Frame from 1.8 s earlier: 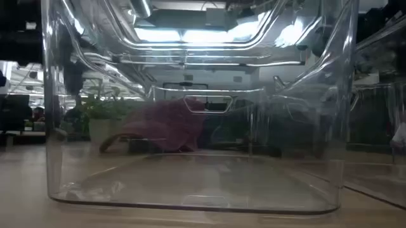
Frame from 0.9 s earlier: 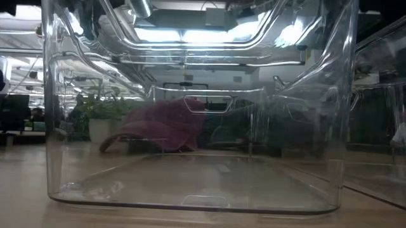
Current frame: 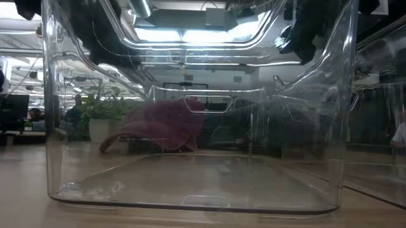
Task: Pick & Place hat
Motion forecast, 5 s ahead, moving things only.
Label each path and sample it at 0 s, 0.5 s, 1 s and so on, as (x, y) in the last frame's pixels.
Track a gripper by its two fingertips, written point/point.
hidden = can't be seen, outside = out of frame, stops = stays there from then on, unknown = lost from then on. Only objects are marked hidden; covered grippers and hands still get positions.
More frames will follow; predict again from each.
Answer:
maroon baseball cap: (159, 124) (159, 124) (159, 124) (159, 124) (156, 123) (160, 120) (161, 110) (162, 100) (159, 79) (154, 51) (158, 38)
left gripper: (136, 68)/(126, 67) (151, 89)/(143, 89) (151, 103)/(138, 100) (155, 110)/(140, 109) (151, 111)/(145, 111) (150, 99)/(144, 99) (147, 80)/(141, 81) (150, 62)/(144, 63) (154, 35)/(147, 37) (156, 8)/(150, 8) (157, 0)/(150, 0)
right gripper: (304, 63)/(280, 52) (304, 60)/(275, 46) (304, 60)/(275, 46) (304, 60)/(275, 46) (304, 60)/(275, 46) (304, 60)/(275, 46) (304, 59)/(275, 45) (304, 59)/(275, 44) (304, 58)/(275, 44) (304, 58)/(275, 43) (301, 51)/(278, 38)

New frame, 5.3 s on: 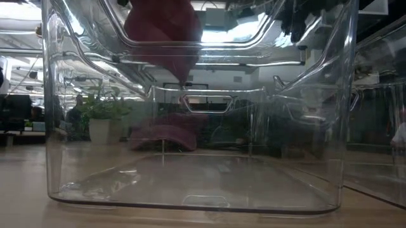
maroon baseball cap: (163, 30) (171, 26) (174, 24) (175, 23) (188, 20) (218, 14) (248, 8) (358, 6) (384, 9) (384, 12) (384, 16)
right gripper: (296, 42)/(282, 32) (259, 21)/(246, 9) (239, 14)/(227, 0) (234, 8)/(226, 0) (232, 3)/(227, 0) outside outside outside outside outside outside

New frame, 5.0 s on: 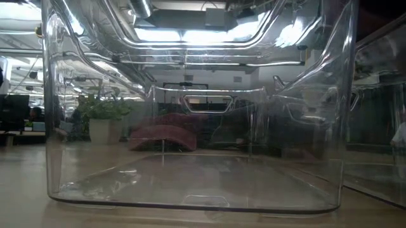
maroon baseball cap: (384, 16) (360, 67) (367, 75) (366, 78) stops
left gripper: outside outside outside outside outside outside outside outside (157, 22)/(142, 16) (161, 51)/(137, 48) (160, 73)/(139, 69)

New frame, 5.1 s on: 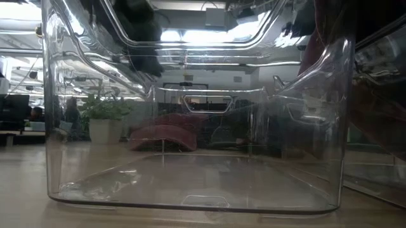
maroon baseball cap: (169, 132) (169, 132) (169, 132) (169, 132) (169, 131) (169, 130) (171, 127) (178, 118) (178, 108) (181, 102) (183, 94)
left gripper: (160, 77)/(140, 73) (165, 108)/(146, 104) (161, 120)/(143, 118) (161, 122)/(143, 119) (159, 121)/(146, 120) (157, 121)/(148, 120) (159, 113)/(153, 113) (169, 95)/(162, 96) (174, 75)/(167, 77) (174, 70)/(167, 71) (177, 59)/(171, 61)
right gripper: (294, 37)/(284, 32) (292, 39)/(284, 33) (292, 39)/(284, 32) (294, 34)/(287, 25) (294, 34)/(287, 25) (294, 34)/(287, 25) (294, 34)/(287, 25) (294, 34)/(287, 25) (294, 34)/(287, 25) (294, 33)/(286, 23) (303, 27)/(276, 21)

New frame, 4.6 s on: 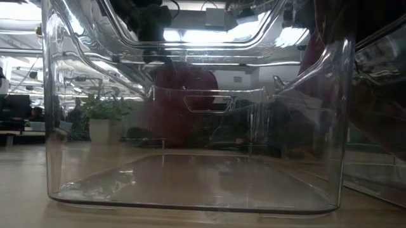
maroon baseball cap: (181, 101) (184, 92) (186, 91) (188, 81) (190, 72) (191, 68) (192, 67) (192, 67) (192, 65) (193, 62) (211, 63)
left gripper: (174, 69)/(167, 70) (178, 56)/(171, 58) (181, 52)/(175, 54) (182, 40)/(176, 43) (182, 28)/(176, 32) (182, 22)/(176, 26) (182, 21)/(176, 25) (182, 21)/(176, 25) (182, 19)/(175, 24) (181, 18)/(174, 22) (179, 15)/(163, 22)
right gripper: (295, 28)/(283, 22) (304, 27)/(274, 21) (301, 30)/(264, 18) (274, 29)/(252, 18) (247, 28)/(240, 18) (231, 31)/(228, 22) (228, 34)/(222, 24) (224, 35)/(220, 27) (220, 32)/(218, 27) (217, 26)/(216, 22) (212, 19)/(211, 16)

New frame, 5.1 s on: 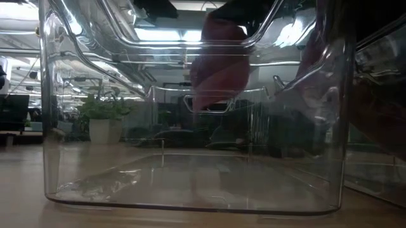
maroon baseball cap: (367, 79) (367, 79) (367, 79) (367, 79) (367, 79) (367, 79) (367, 79) (366, 82) (365, 85) (364, 88) (363, 90)
maroon baseball cap: (220, 64) (215, 38) (232, 13) hidden hidden hidden (381, 10) (372, 17) (358, 28) (351, 33) (344, 38)
left gripper: (178, 14)/(159, 23) (167, 7)/(149, 8) (143, 0)/(128, 4) (146, 5)/(124, 9) (149, 11)/(120, 13) (150, 12)/(118, 16) (151, 11)/(118, 17) (151, 9)/(118, 16) (151, 6)/(117, 15) stops
right gripper: (210, 18)/(209, 14) (214, 0)/(212, 0) outside outside outside outside outside outside outside outside outside

